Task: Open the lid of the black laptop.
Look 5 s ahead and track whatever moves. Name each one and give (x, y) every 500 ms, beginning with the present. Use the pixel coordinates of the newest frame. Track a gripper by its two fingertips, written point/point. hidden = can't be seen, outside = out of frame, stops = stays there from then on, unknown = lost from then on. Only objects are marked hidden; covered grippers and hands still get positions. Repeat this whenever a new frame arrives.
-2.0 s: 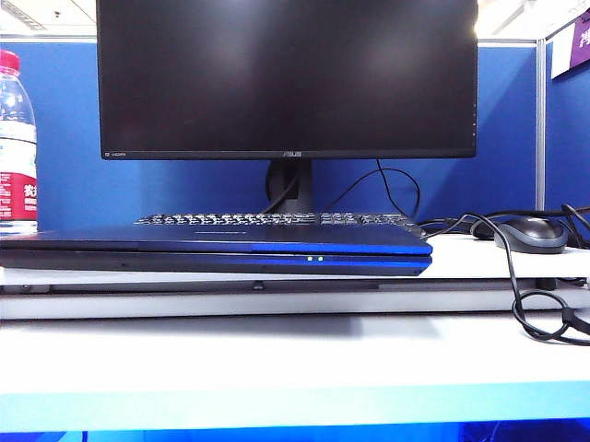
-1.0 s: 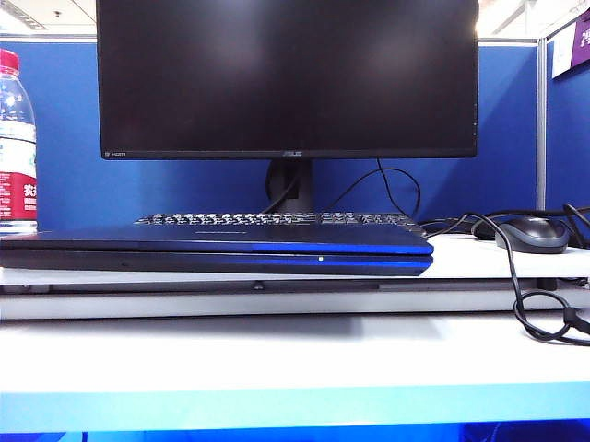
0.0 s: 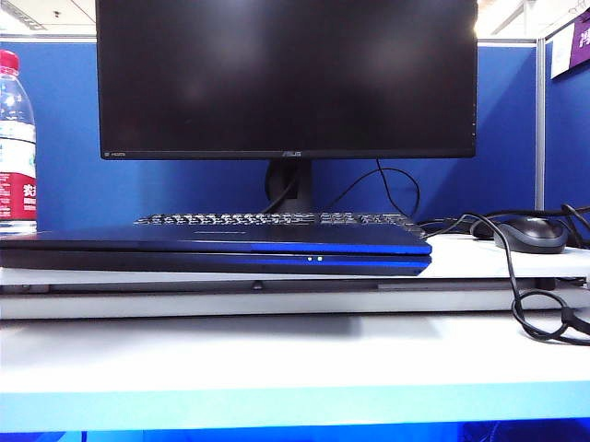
robot's left gripper: outside (147, 176)/(156, 164) (76, 236)/(85, 232) (72, 248)/(81, 245) (95, 259)/(103, 255) (98, 255)/(106, 252) (86, 259)/(95, 256) (87, 257)/(95, 255) (89, 254)/(97, 252) (91, 252)/(100, 250) (93, 251)/(102, 249)
robot's right gripper: outside (237, 135)/(237, 136) (264, 201)/(264, 201) (304, 234)/(305, 234) (309, 240)/(309, 240) (315, 262)/(315, 262) (327, 264)/(327, 264) (315, 252)/(315, 252) (316, 227)/(317, 227) (278, 230)/(278, 230) (295, 237)/(296, 237)

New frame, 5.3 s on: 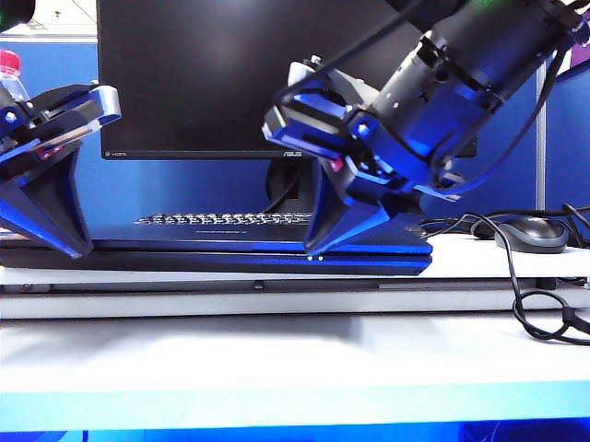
black laptop: (221, 250) (221, 250) (222, 249) (223, 248) (224, 243) (226, 219) (225, 191) (227, 172) (235, 160) (231, 165) (231, 165)
robot's left gripper: (94, 250)/(103, 248) (95, 250)/(103, 248) (95, 250)/(104, 248) (98, 248)/(106, 246) (104, 241)/(112, 239) (111, 224)/(119, 222) (119, 169)/(127, 167) (128, 112)/(136, 110) (132, 50)/(139, 48) (135, 36)/(142, 34) outside
robot's right gripper: (306, 245)/(307, 245) (321, 252)/(321, 252) (320, 250)/(320, 250) (323, 246)/(324, 246) (327, 242)/(327, 242) (326, 227)/(327, 227) (312, 174)/(312, 174) (303, 113)/(304, 113) (317, 69)/(317, 69) outside outside

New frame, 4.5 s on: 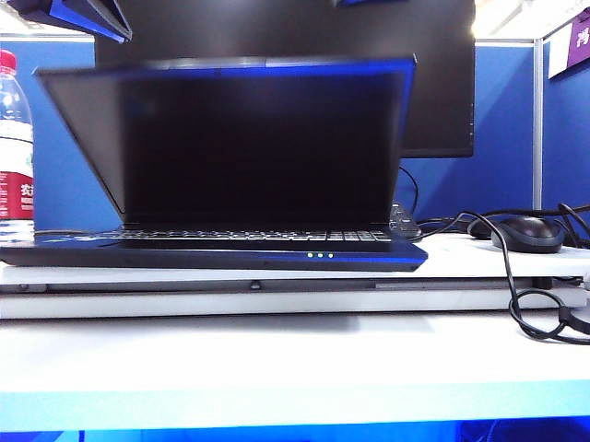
black laptop: (231, 165) (231, 165) (231, 165) (232, 164) (233, 162) (234, 160) (237, 157) (239, 159) (241, 160) (243, 164) (244, 169)
robot's left gripper: (135, 36)/(142, 34) outside (186, 49)/(190, 42) (161, 152)/(168, 150) (161, 126)/(168, 125) (165, 105)/(172, 104) (170, 78)/(176, 76) (172, 43)/(179, 41) stops
robot's right gripper: outside outside outside (289, 95)/(289, 95) (309, 114)/(309, 114) (314, 92)/(315, 92) (321, 70)/(321, 70) (328, 51)/(328, 51) (326, 45)/(327, 45) (352, 53)/(353, 53) (338, 67)/(338, 67)

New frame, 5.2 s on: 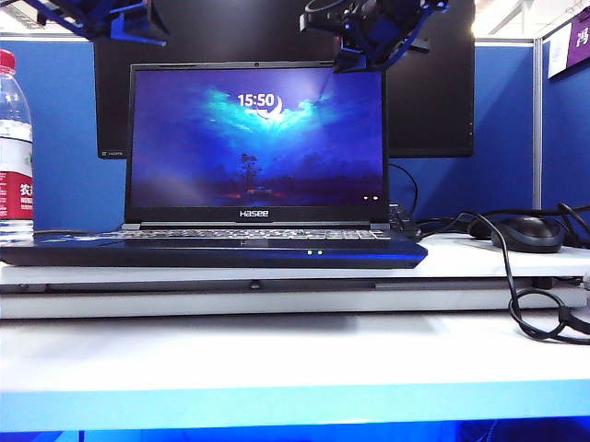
robot's left gripper: (176, 36)/(182, 35) (178, 33)/(185, 32) outside outside outside outside outside outside (6, 118)/(7, 117) outside outside
robot's right gripper: (337, 67)/(337, 67) (328, 24)/(328, 24) outside outside outside outside outside outside (534, 12)/(534, 12) (565, 39)/(566, 39) (585, 41)/(585, 41)

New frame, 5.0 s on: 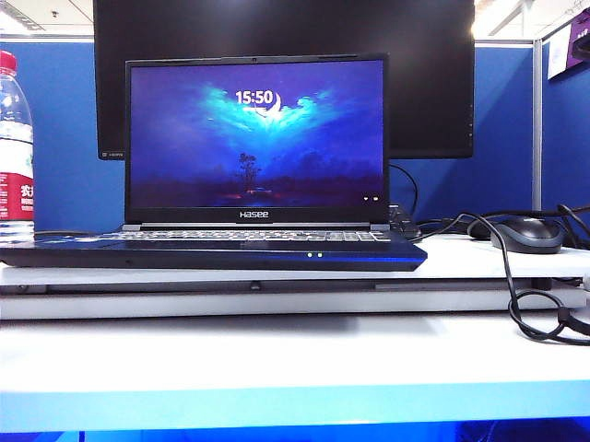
robot's right gripper: (585, 41)/(585, 41) (585, 41)/(585, 41) (586, 42)/(586, 42) (586, 42)/(586, 42) (586, 42)/(586, 42) (586, 42)/(586, 42) (586, 42)/(586, 42) outside outside outside outside

